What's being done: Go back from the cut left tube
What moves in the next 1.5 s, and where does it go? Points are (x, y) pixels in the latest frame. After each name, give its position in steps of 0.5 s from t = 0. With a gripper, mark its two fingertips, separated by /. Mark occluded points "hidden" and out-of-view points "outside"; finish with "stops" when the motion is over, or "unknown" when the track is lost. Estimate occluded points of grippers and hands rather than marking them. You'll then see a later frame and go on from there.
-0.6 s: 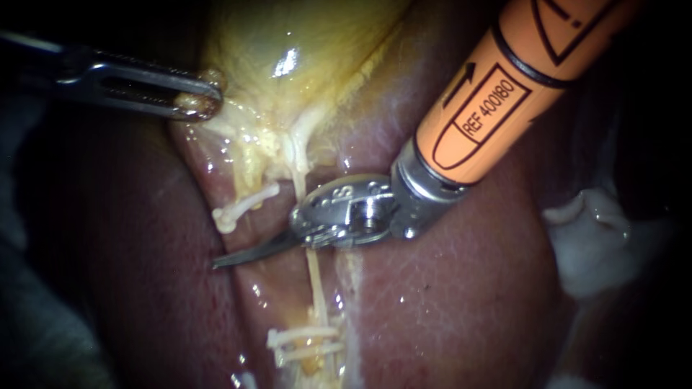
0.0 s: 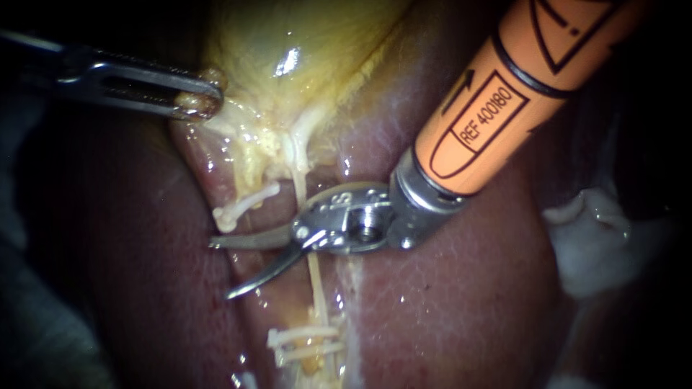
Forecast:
yellow-green gallbladder: (295, 62) (295, 62) (295, 62) (315, 69)
left gripper: (222, 98)/(220, 92) (222, 97)/(220, 91) (222, 97)/(220, 91) (260, 119)/(258, 112)
right gripper: (209, 243)/(227, 297) (329, 234)/(328, 304) (419, 198)/(418, 267) (436, 191)/(435, 261)

